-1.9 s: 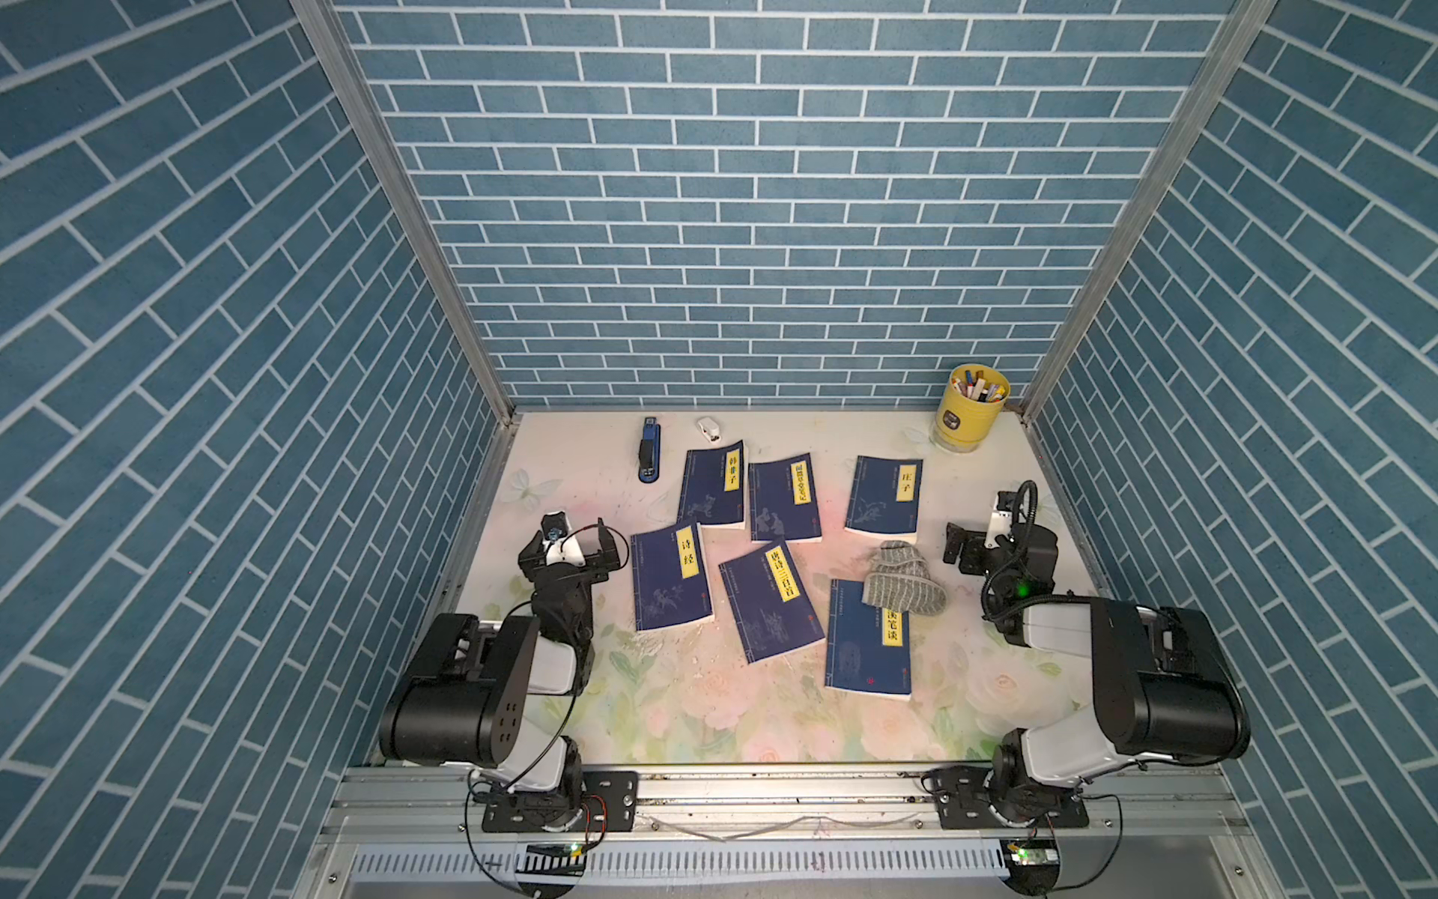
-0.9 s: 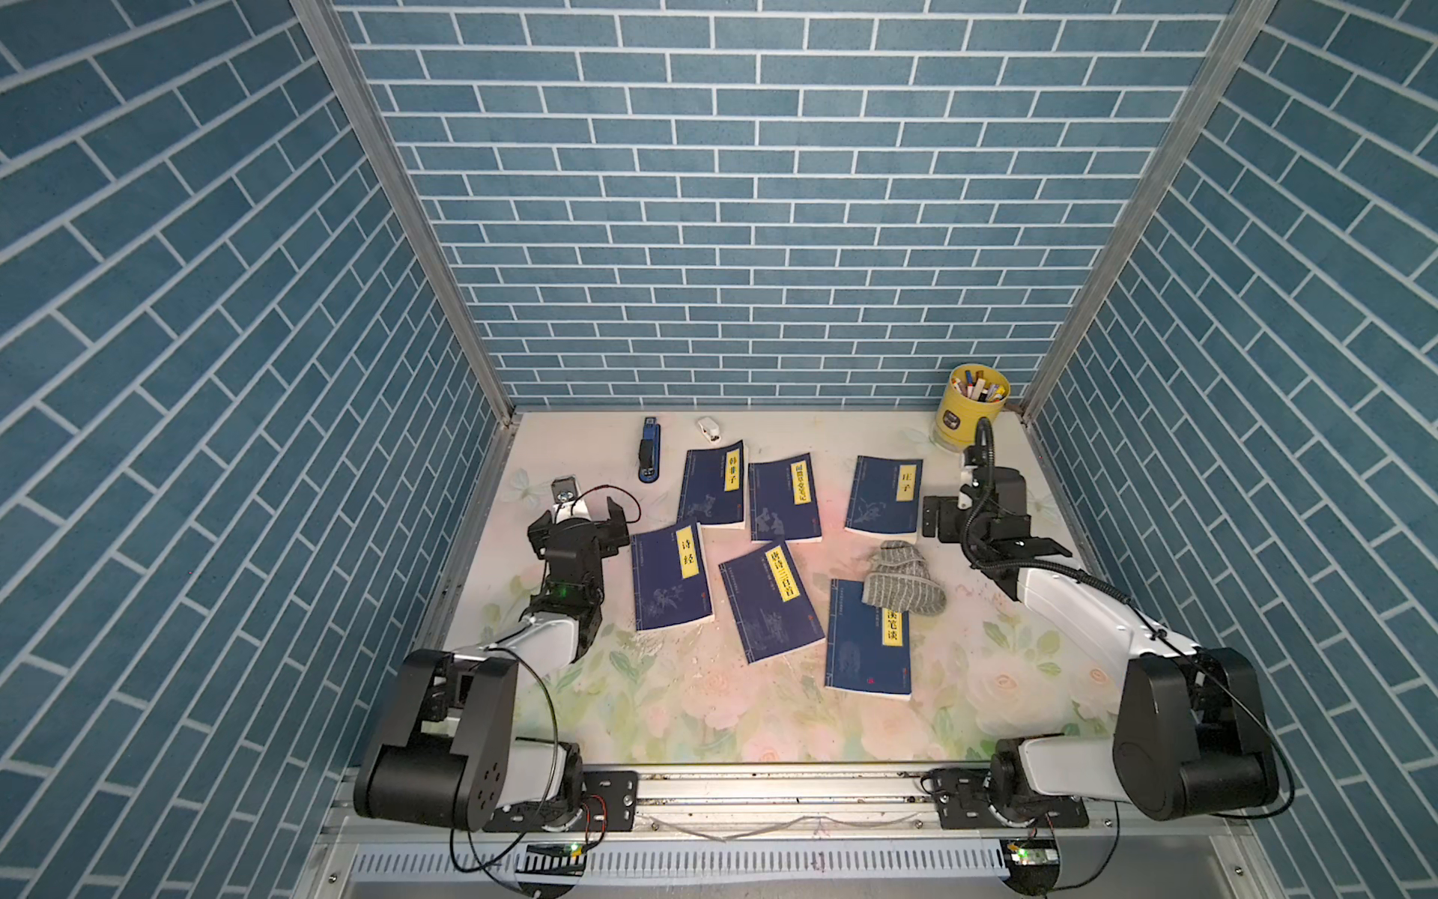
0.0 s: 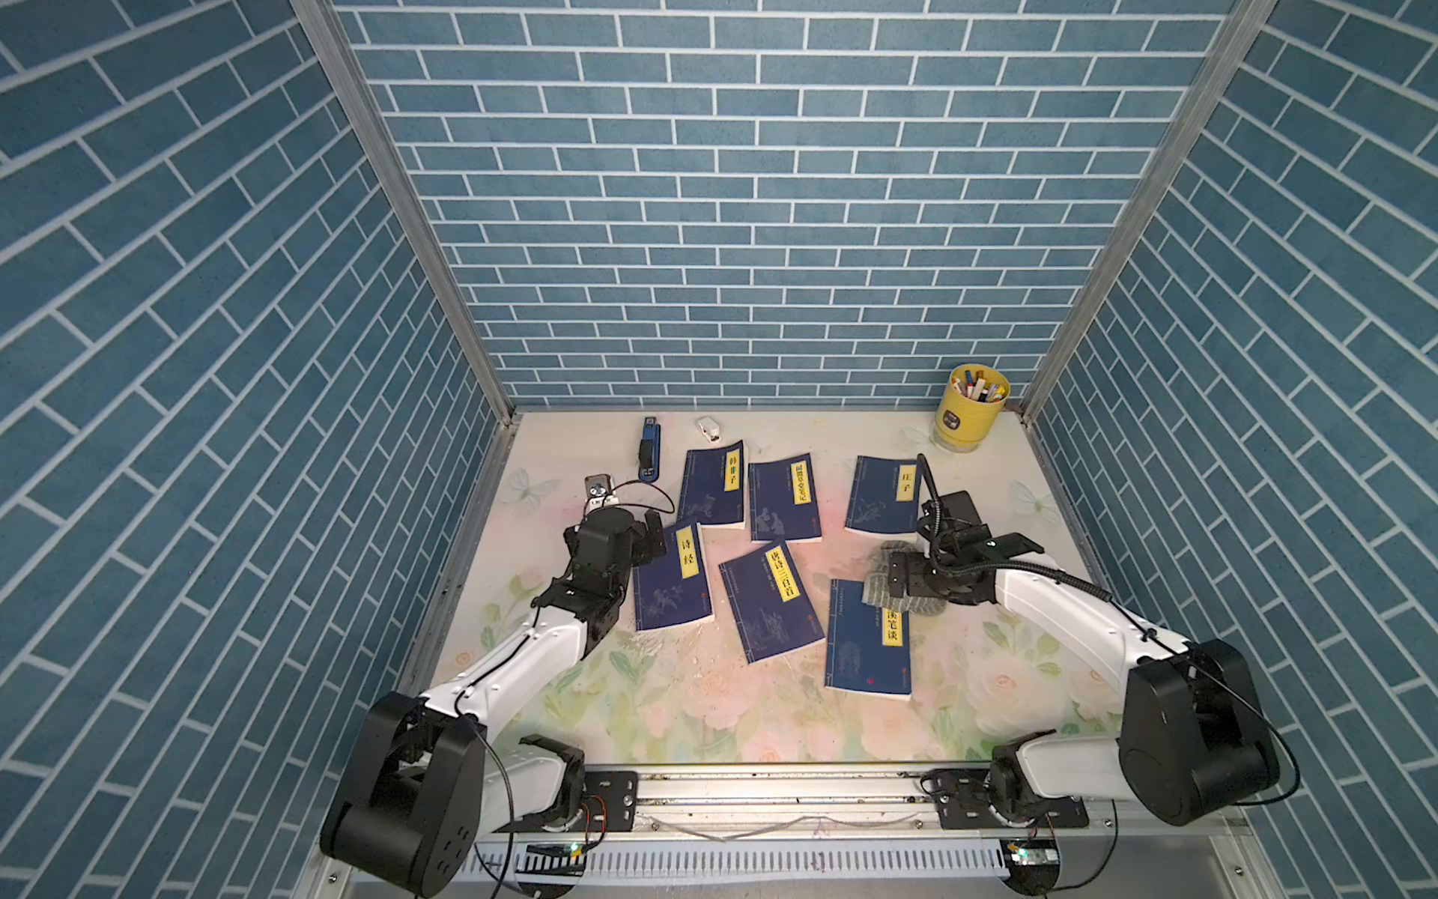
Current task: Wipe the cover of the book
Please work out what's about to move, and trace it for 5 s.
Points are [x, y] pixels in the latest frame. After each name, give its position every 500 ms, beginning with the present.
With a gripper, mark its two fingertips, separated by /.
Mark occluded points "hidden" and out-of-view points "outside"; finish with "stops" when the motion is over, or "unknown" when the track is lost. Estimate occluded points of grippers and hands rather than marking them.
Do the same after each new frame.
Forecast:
grey striped cloth: [903, 580] [903, 580] [910, 575] [899, 526] [834, 505] [733, 504] [686, 521] [684, 562] [681, 557] [681, 553] [676, 596]
robot's left gripper: [595, 523]/[652, 514] [603, 527]/[659, 518] [606, 531]/[661, 522] [608, 538]/[663, 530] [602, 539]/[656, 529] [569, 552]/[620, 530] stops
robot's right gripper: [890, 580]/[944, 584] [879, 587]/[931, 593] [897, 582]/[914, 584] [910, 544]/[913, 544] [828, 499]/[830, 498] [712, 513]/[715, 512] [688, 538]/[691, 537] [694, 578]/[696, 577] [696, 589]/[698, 587] [693, 572]/[695, 571] [694, 609]/[696, 607]

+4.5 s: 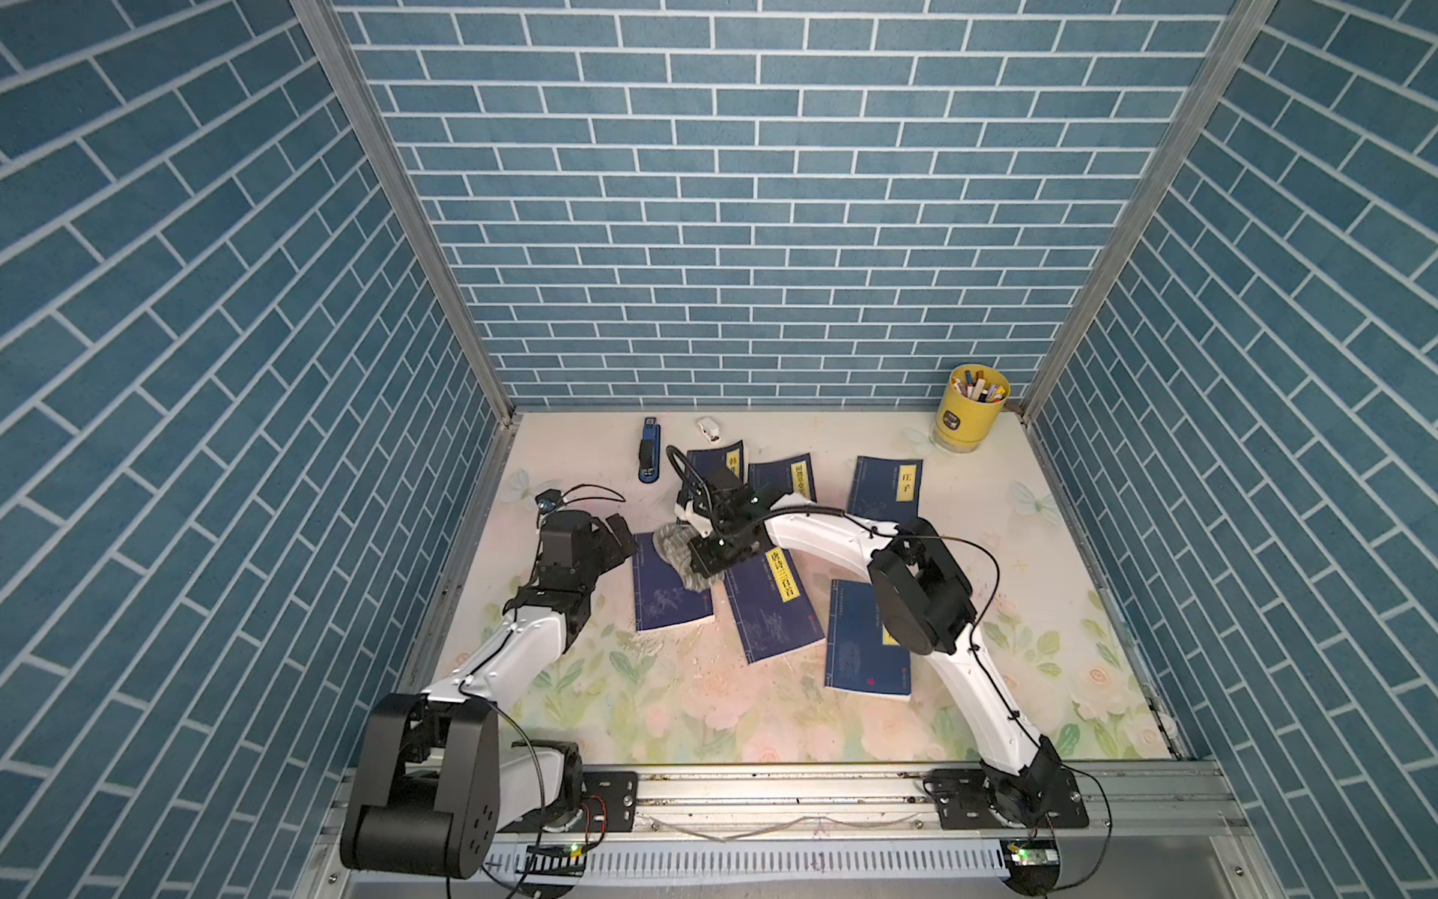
grey striped cloth: [681, 553] [676, 596] [667, 551] [660, 584] [648, 550] [639, 572] [645, 560] [652, 605] [654, 559] [670, 584] [731, 552]
robot's right gripper: [693, 572]/[695, 571] [694, 609]/[696, 607] [678, 570]/[681, 569] [669, 596]/[671, 595] [663, 568]/[665, 567] [645, 600]/[647, 599] [644, 554]/[646, 554] [657, 619]/[659, 617] [650, 576]/[652, 575] [683, 600]/[685, 599] [725, 593]/[727, 592]

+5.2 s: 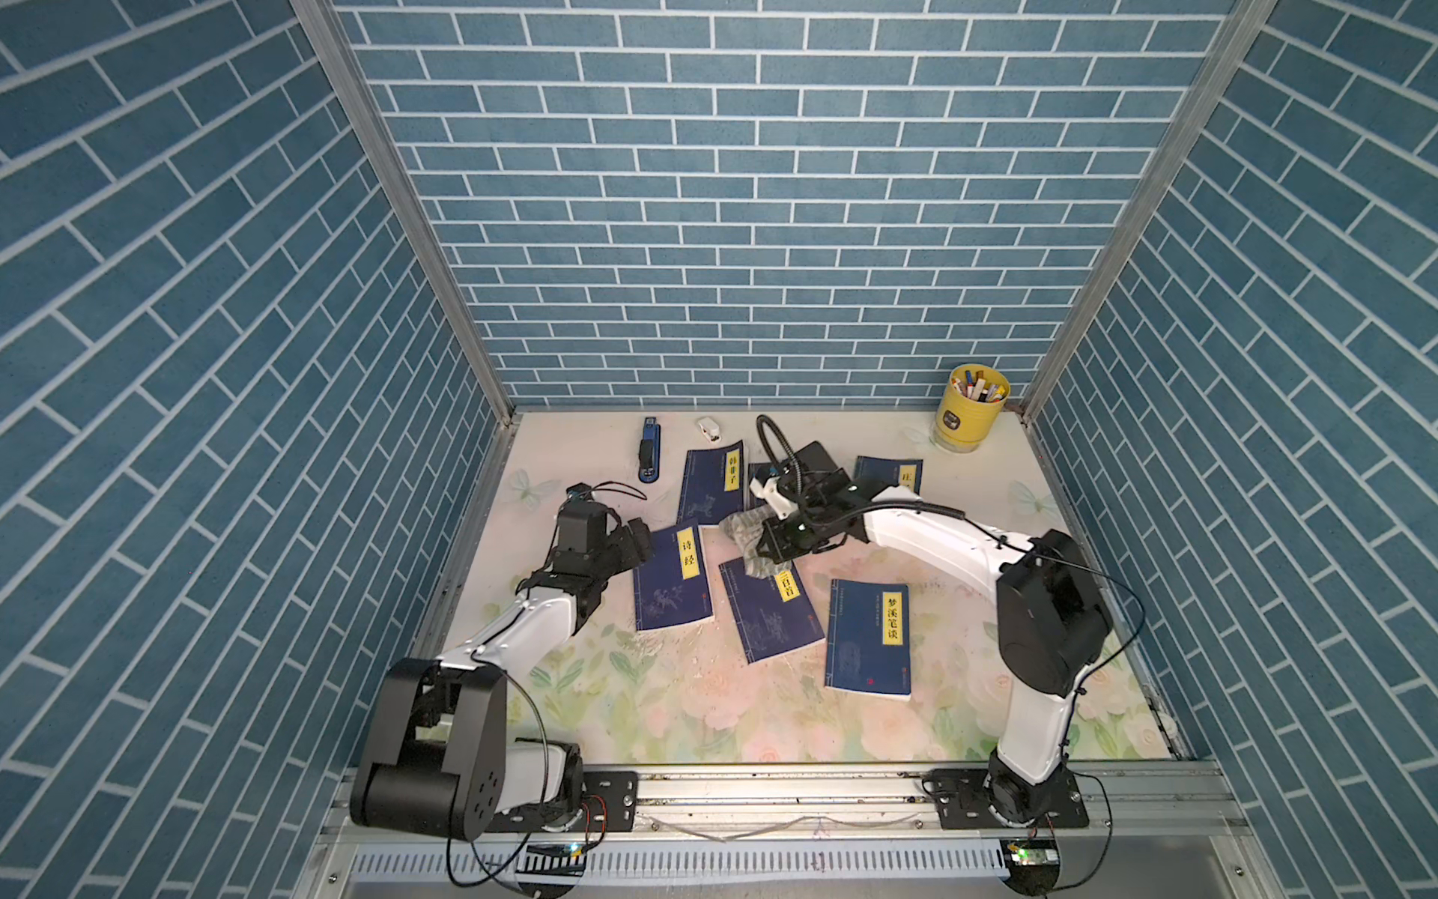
grey striped cloth: [755, 539] [811, 560] [820, 555] stops
robot's left gripper: [602, 546]/[647, 530] [668, 527]/[710, 523] [670, 558]/[710, 555] [668, 563]/[703, 562] [650, 572]/[683, 572] [644, 571]/[682, 567] [628, 627]/[661, 618] [629, 646]/[661, 634] [622, 639]/[654, 626] [604, 615]/[637, 601] [631, 559]/[672, 552]
robot's right gripper: [757, 554]/[759, 553] [819, 570]/[821, 569] [826, 564]/[829, 564] [828, 566]/[830, 566] [827, 566]/[829, 565] [826, 566]/[828, 565] [822, 567]/[824, 567] stops

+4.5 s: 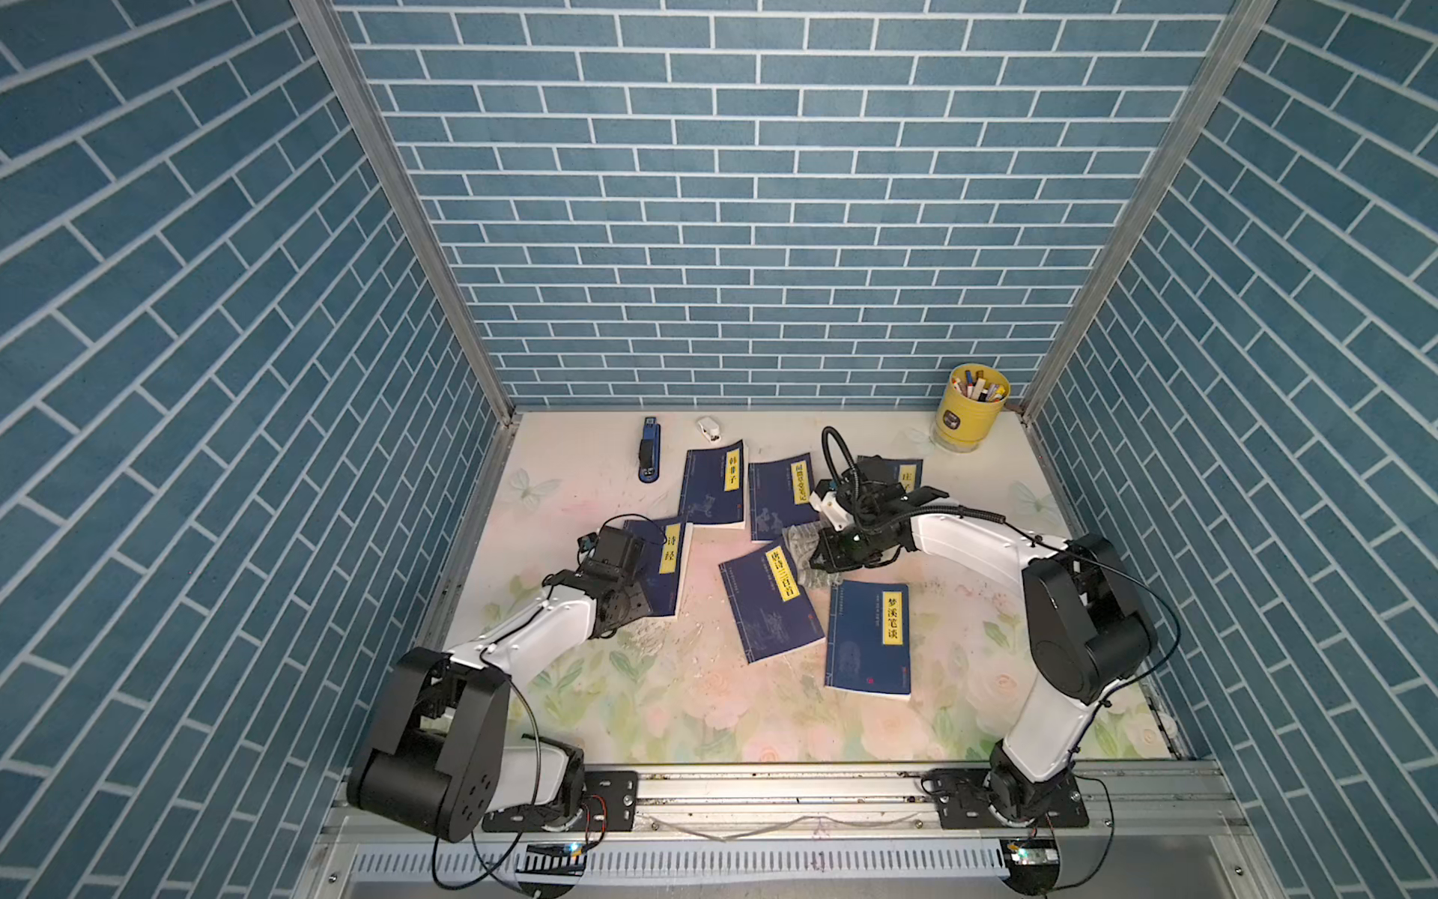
grey striped cloth: [811, 553] [814, 547] [817, 541] [814, 540] [794, 551] [777, 574] [784, 584] [786, 589] [788, 602] [789, 598] [784, 564]
purple-navy book with yellow label: [771, 600] [771, 600] [771, 600] [771, 600] [771, 600] [771, 600] [771, 600] [771, 600] [766, 596] [754, 582] [741, 564]
robot's left gripper: [604, 615]/[637, 601] [631, 559]/[672, 552] [656, 572]/[691, 572] [636, 569]/[670, 571] [652, 537]/[695, 536] [654, 518]/[701, 516] [641, 506]/[688, 502] [641, 508]/[688, 504] [647, 503]/[693, 499] [646, 501]/[692, 497] [657, 508]/[700, 504]
robot's right gripper: [812, 564]/[815, 564] [813, 561]/[815, 561] [818, 550]/[820, 550] [820, 550]/[823, 550] [794, 564]/[796, 563] [780, 584]/[782, 584] [806, 635]/[809, 634] [787, 576]/[789, 575] [809, 644]/[812, 643] [784, 589]/[787, 588] [789, 583]/[792, 582]

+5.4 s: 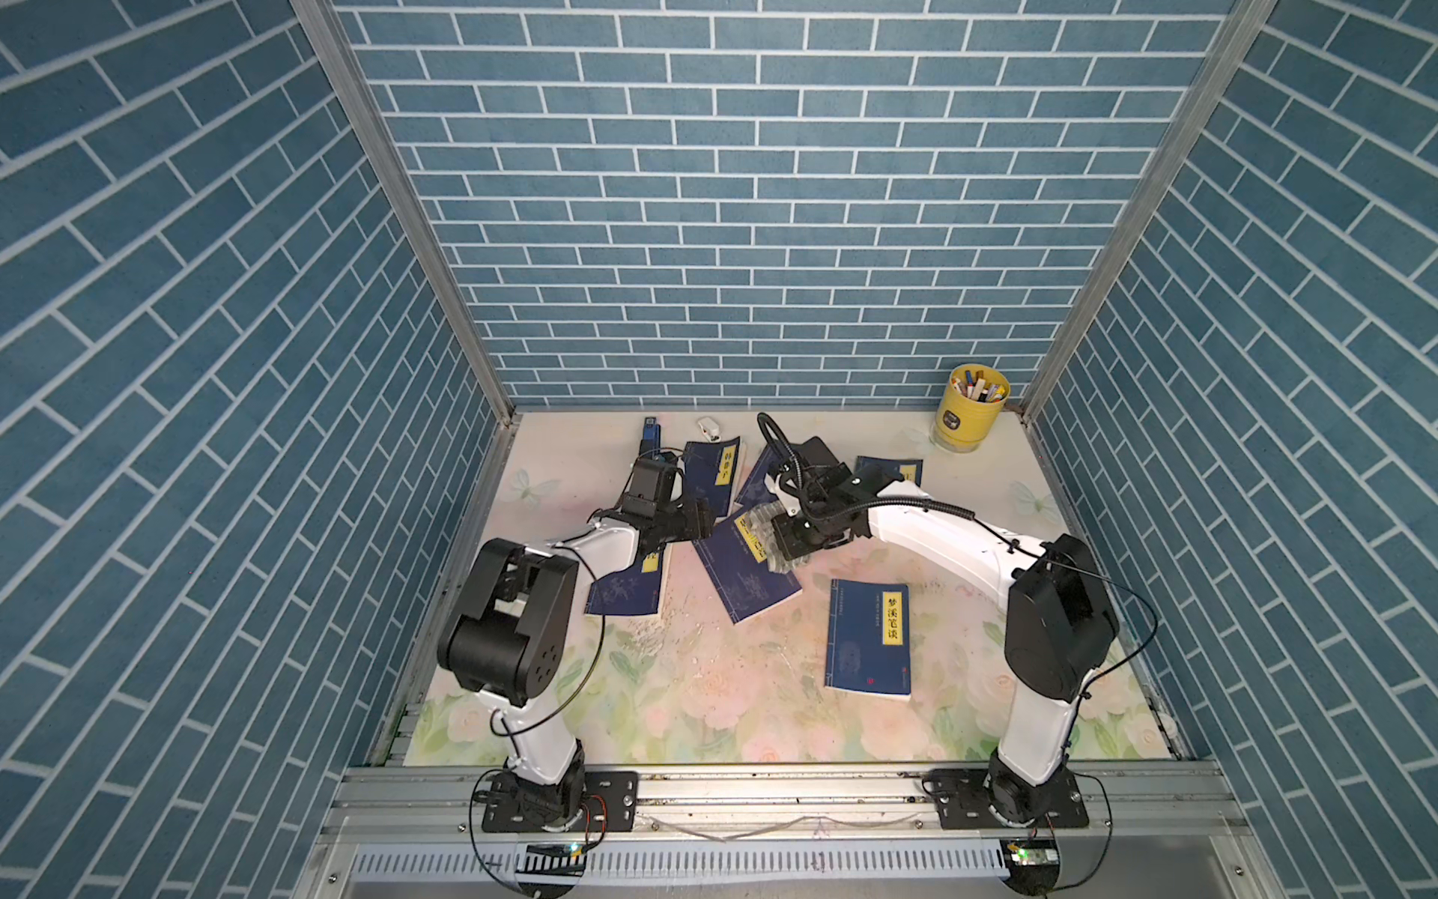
grey striped cloth: [775, 533] [793, 548] [800, 555] [771, 563] [750, 560] [750, 585] [739, 572] [749, 588] [731, 559] [724, 550] [721, 549]
robot's left gripper: [679, 519]/[714, 515] [716, 523]/[744, 523] [733, 532]/[764, 534] [679, 465]/[716, 461] [623, 491]/[669, 481] [621, 493]/[667, 482] [622, 498]/[667, 486] [622, 498]/[667, 486] [623, 504]/[667, 491] stops
robot's right gripper: [781, 545]/[783, 544] [799, 558]/[801, 557] [805, 564]/[808, 563] [778, 574]/[780, 573] [749, 565]/[751, 564] [763, 623]/[765, 622] [736, 570]/[738, 569] [755, 607]/[757, 607] [728, 567]/[731, 567] [745, 613]/[747, 612] [740, 605]/[742, 604]

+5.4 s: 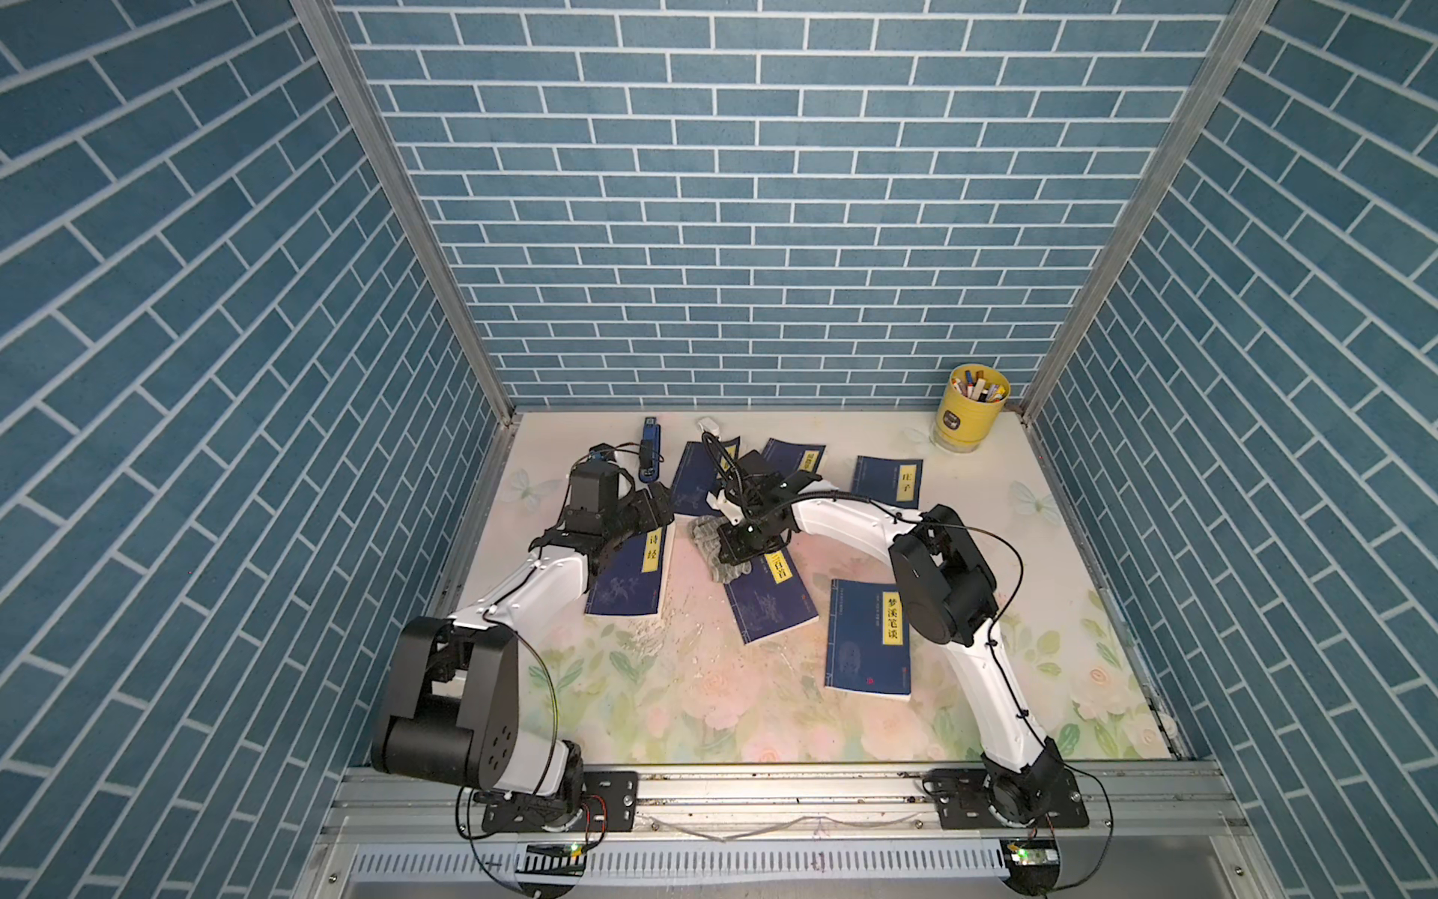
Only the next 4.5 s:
grey striped cloth: [719, 548] [741, 598] [748, 598] [754, 581] [760, 565] [772, 554] [798, 571] [844, 588] [873, 576] [867, 585]
robot's left gripper: [628, 507]/[670, 494] [634, 515]/[674, 501] [636, 514]/[676, 500] [634, 510]/[674, 497] [636, 513]/[676, 500] [659, 535]/[699, 524] [660, 530]/[701, 519] [673, 537]/[714, 529] [693, 567]/[734, 560] [703, 578]/[742, 571]
robot's right gripper: [720, 562]/[722, 561] [750, 619]/[752, 618] [756, 614]/[758, 614] [748, 570]/[750, 570] [789, 621]/[791, 621] [767, 551]/[769, 551] [803, 601]/[806, 600] [855, 593]/[857, 592] [865, 571]/[889, 567] [837, 556]/[863, 551]

